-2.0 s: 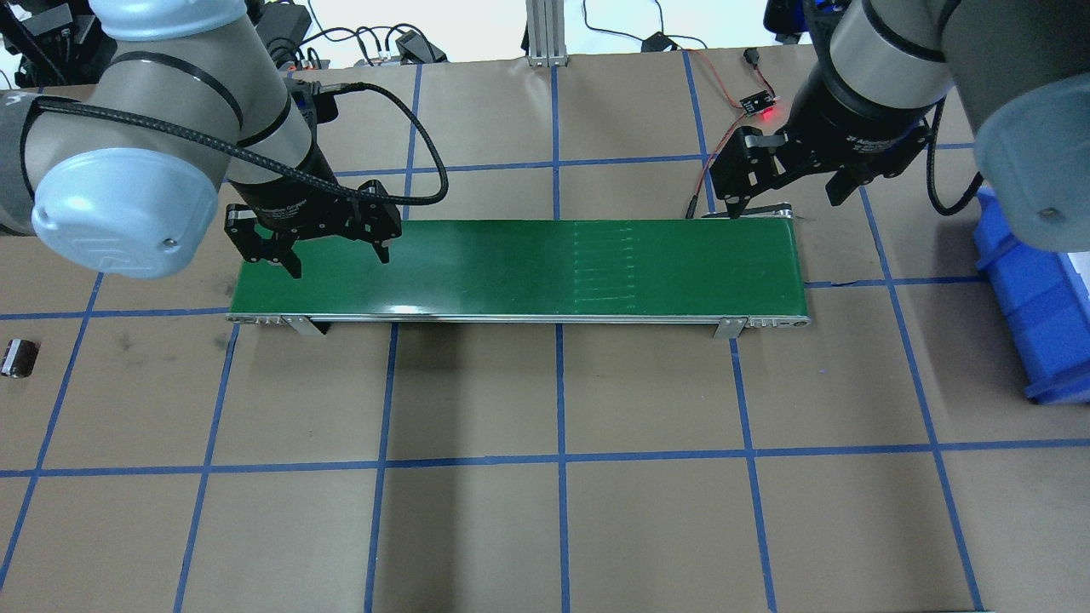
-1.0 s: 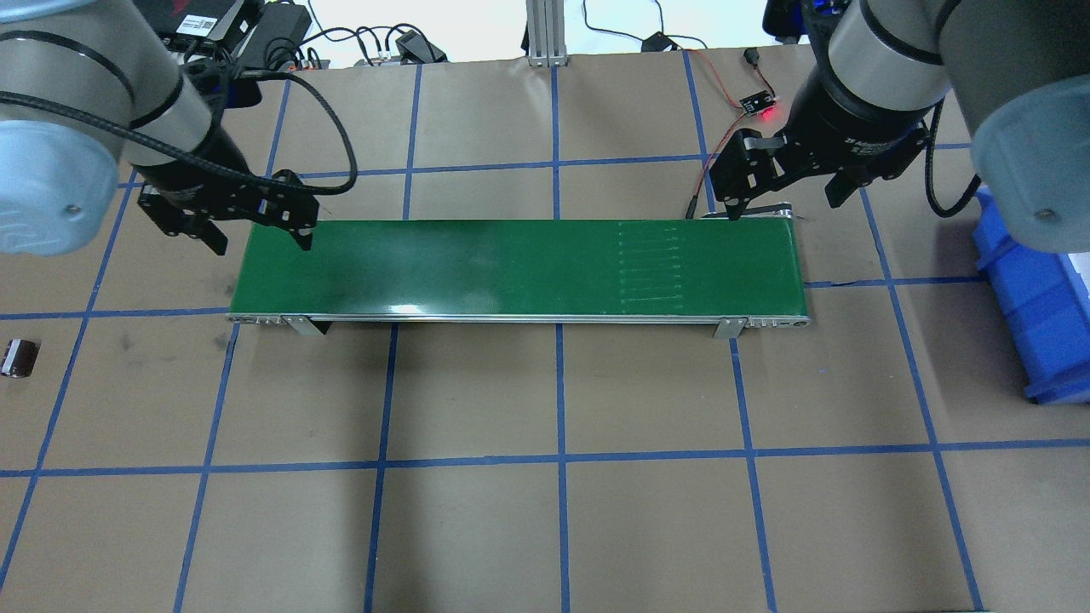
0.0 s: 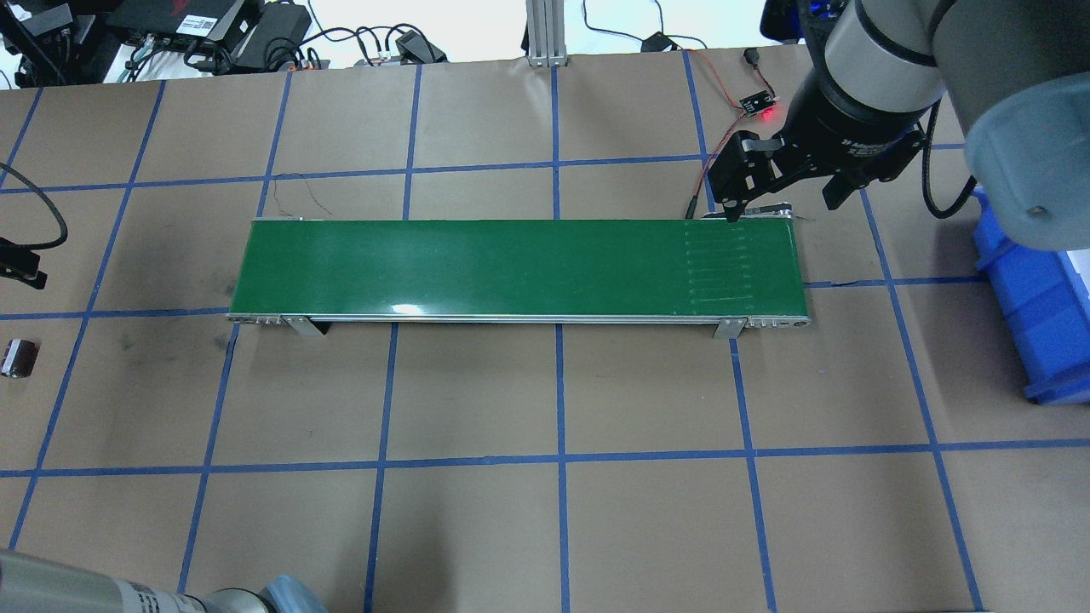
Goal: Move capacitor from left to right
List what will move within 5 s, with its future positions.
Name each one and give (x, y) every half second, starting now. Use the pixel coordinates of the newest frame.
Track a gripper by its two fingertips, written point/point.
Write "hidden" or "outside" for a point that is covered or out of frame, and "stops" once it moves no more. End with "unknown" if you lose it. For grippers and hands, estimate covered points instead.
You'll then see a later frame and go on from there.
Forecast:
small black capacitor: (19, 358) (19, 358) (19, 358) (19, 358) (19, 358) (15, 359) (26, 296) (91, 251) (180, 244) (254, 238) (270, 253)
robot's left gripper: outside/(36, 289) outside/(44, 327) outside/(46, 342) outside/(37, 356) outside/(42, 360) (4, 363)/(26, 360) (1, 298)/(25, 298) (127, 210)/(151, 213) (229, 218)/(250, 220) (251, 244)/(271, 245) (257, 259)/(280, 258)
robot's right gripper: (730, 218)/(820, 208) (730, 220)/(820, 210) (729, 220)/(818, 210) (729, 220)/(818, 210) (729, 220)/(819, 210) (729, 219)/(819, 209) (728, 220)/(817, 210) (728, 224)/(815, 215) (708, 225)/(786, 217) (703, 221)/(770, 213) (724, 230)/(792, 218)

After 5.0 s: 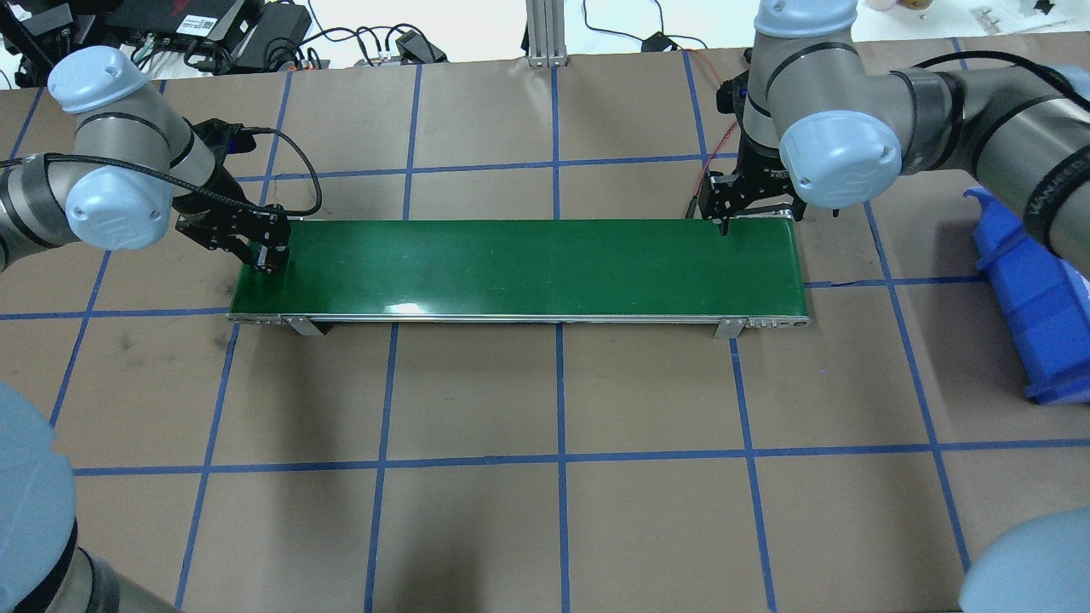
small black capacitor: (271, 254) (307, 252) (333, 252) (363, 253) (392, 254) (421, 254) (454, 254) (487, 254) (510, 254) (545, 254) (580, 254)
robot's left gripper: (257, 259)/(280, 258) (235, 218)/(299, 218) (200, 214)/(281, 214) (234, 229)/(316, 230) (265, 231)/(346, 236) stops
robot's right gripper: (725, 230)/(793, 219) (717, 241)/(780, 237) (689, 235)/(746, 243) (686, 236)/(742, 243) stops

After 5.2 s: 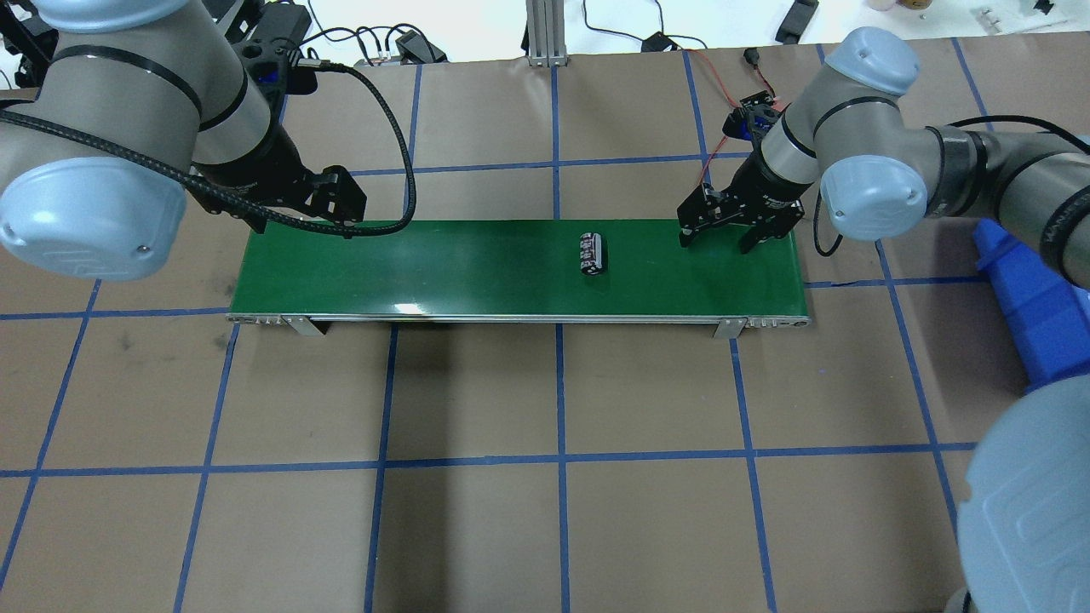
small black capacitor: (591, 254) (617, 254) (647, 254) (678, 254) (705, 254) (729, 255) (739, 244) (780, 189) (921, 165) hidden hidden
robot's right gripper: (684, 243)/(739, 249) (684, 242)/(739, 249) (684, 242)/(738, 249) (684, 241)/(738, 248) (686, 240)/(738, 246) (707, 243)/(733, 245) (717, 233)/(738, 234) (784, 163)/(807, 164) (962, 159)/(987, 155) outside (1075, 250)/outside

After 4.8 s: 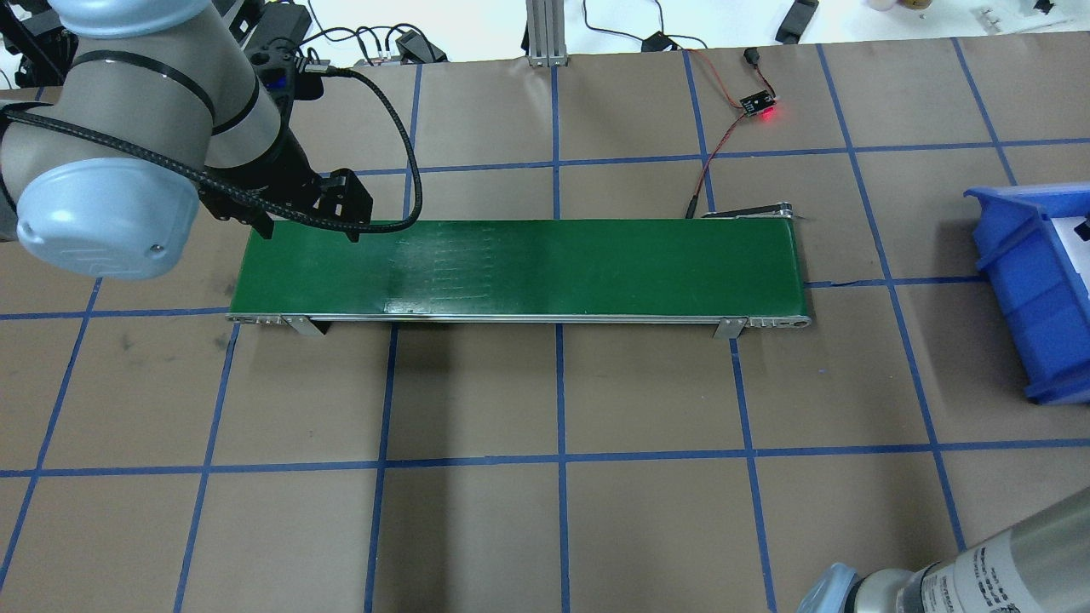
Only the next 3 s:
robot's right gripper: (1082, 234)/outside (1069, 259)/(1088, 250) (1087, 243)/outside (1080, 207)/outside (846, 174)/(925, 162) (689, 199)/(771, 190) (676, 206)/(758, 197)

